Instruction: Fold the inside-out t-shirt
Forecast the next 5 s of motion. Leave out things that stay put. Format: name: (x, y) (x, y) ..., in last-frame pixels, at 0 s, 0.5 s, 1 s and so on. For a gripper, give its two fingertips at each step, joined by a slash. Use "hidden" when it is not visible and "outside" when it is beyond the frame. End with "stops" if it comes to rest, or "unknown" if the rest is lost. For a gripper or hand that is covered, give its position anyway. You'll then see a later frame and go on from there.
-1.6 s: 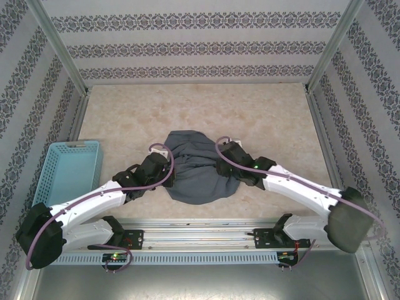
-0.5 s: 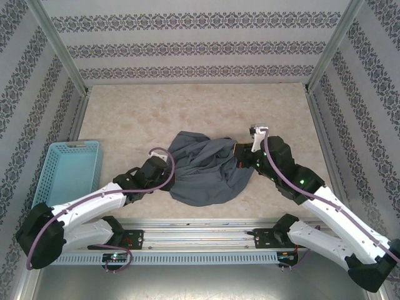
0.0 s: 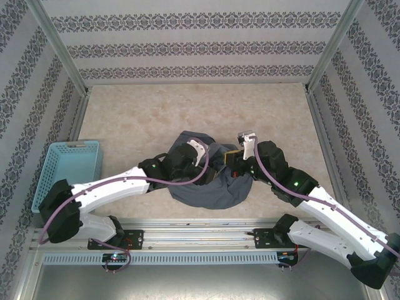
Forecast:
dark grey t-shirt: (209, 172) (209, 172) (209, 172) (209, 172) (209, 172) (209, 172) (211, 166) (214, 147) (209, 155) stops
robot's left gripper: (199, 163)/(212, 171) (205, 156)/(219, 163) (208, 153)/(212, 155) (210, 152)/(213, 154) (209, 163)/(213, 166) (212, 165)/(218, 168) (212, 158)/(212, 158) (175, 102)/(175, 102) (160, 138)/(163, 138) (171, 137)/(186, 137) (185, 141)/(188, 141)
robot's right gripper: (225, 155)/(225, 155) (224, 156)/(225, 156) (232, 155)/(233, 155) (236, 151)/(236, 151) (234, 152)/(234, 152) (232, 153)/(232, 153) (239, 150)/(239, 150) (252, 109)/(252, 109) (207, 121)/(207, 121) (188, 110)/(188, 110) (187, 108)/(190, 108)

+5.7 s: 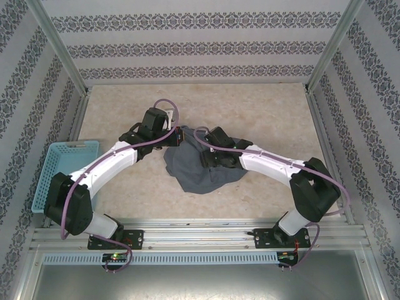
robot's left gripper: (181, 135)/(181, 135) (167, 129)/(167, 129) (172, 138)/(172, 138) (173, 136)/(174, 136) (173, 136)/(174, 136) (173, 136)/(174, 135) (170, 135)/(170, 135) (171, 135)/(171, 135) (169, 135)/(170, 135) (165, 134)/(171, 133) (180, 155)/(191, 155)
robot's right gripper: (205, 159)/(216, 157) (227, 143)/(227, 143) (230, 144)/(230, 144) (203, 150)/(209, 147) (195, 151)/(202, 149) (195, 148)/(196, 148) (198, 139)/(198, 139) (190, 154)/(198, 149) (191, 145)/(191, 145) (191, 141)/(191, 141) (186, 137)/(186, 137)

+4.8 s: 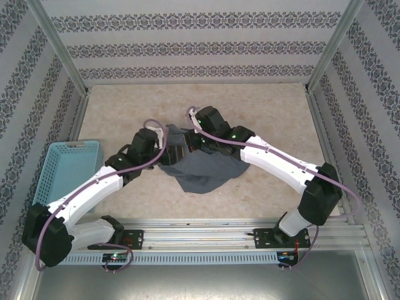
robot's left gripper: (169, 151)/(181, 151) (187, 152)/(195, 152) (190, 151)/(190, 151) (187, 156)/(187, 156) (187, 157)/(187, 157) (187, 157)/(187, 157) (186, 156)/(186, 156) (188, 153)/(188, 153) (189, 155)/(189, 155) (187, 159)/(187, 159) (187, 159)/(187, 159)
robot's right gripper: (187, 137)/(187, 137) (187, 137)/(188, 136) (195, 132)/(195, 132) (192, 132)/(194, 131) (198, 149)/(207, 146) (199, 150)/(206, 148) (205, 145)/(205, 145) (208, 134)/(208, 134) (205, 138)/(209, 136) (210, 152)/(219, 149) (204, 158)/(213, 156)

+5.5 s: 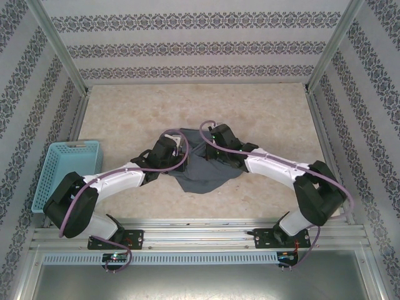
robot's left gripper: (186, 158)/(186, 158) (190, 156)/(190, 156) (190, 151)/(190, 151) (187, 160)/(187, 160) (189, 162)/(189, 162) (188, 162)/(188, 162) (187, 157)/(187, 157) (188, 157)/(198, 161) (194, 155)/(198, 157) (204, 162)/(204, 162) (203, 163)/(203, 163)
robot's right gripper: (209, 147)/(209, 147) (213, 148)/(213, 148) (217, 146)/(217, 146) (216, 144)/(221, 143) (203, 171)/(214, 169) (205, 151)/(206, 151) (216, 150)/(216, 150) (204, 152)/(205, 151) (204, 150)/(205, 149) (214, 142)/(215, 142) (209, 159)/(218, 156)

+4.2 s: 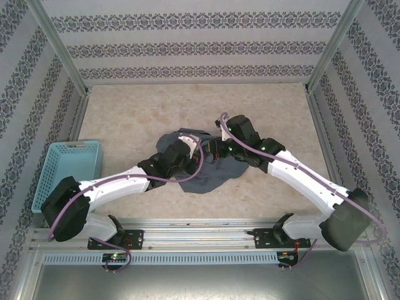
dark grey t-shirt: (202, 159) (202, 159) (202, 159) (202, 159) (202, 160) (202, 160) (199, 156) (189, 146) (186, 148) (191, 160) (192, 160)
robot's left gripper: (199, 156)/(199, 156) (203, 165)/(203, 165) (203, 162)/(203, 162) (203, 162)/(203, 162) (197, 154)/(201, 155) (173, 149)/(189, 151) (165, 152)/(175, 151) (137, 95)/(138, 94) (189, 145)/(196, 146) (157, 147)/(176, 146) (173, 159)/(188, 159)
robot's right gripper: (210, 146)/(211, 145) (212, 142)/(220, 140) (209, 166)/(218, 163) (207, 161)/(208, 161) (226, 161)/(226, 161) (248, 162)/(248, 162) (250, 158)/(250, 158) (231, 136)/(231, 136) (249, 150)/(254, 151) (207, 144)/(222, 143) (210, 158)/(213, 158)

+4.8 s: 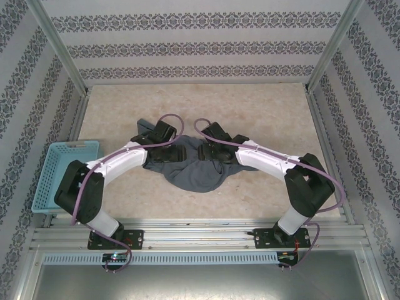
robot's left gripper: (167, 157)/(182, 156) (182, 158)/(197, 159) (187, 160)/(188, 160) (193, 155)/(193, 155) (194, 154)/(194, 154) (179, 151)/(186, 152) (182, 164)/(194, 167) (183, 168)/(183, 168) (187, 166)/(195, 169) (192, 166)/(194, 166) (193, 164)/(193, 164)
robot's right gripper: (202, 153)/(215, 152) (224, 174)/(225, 174) (225, 182)/(227, 182) (213, 163)/(223, 161) (198, 164)/(202, 163) (201, 157)/(201, 157) (198, 159)/(198, 159) (209, 150)/(210, 150) (205, 157)/(205, 157) (203, 158)/(203, 158) (214, 152)/(214, 152)

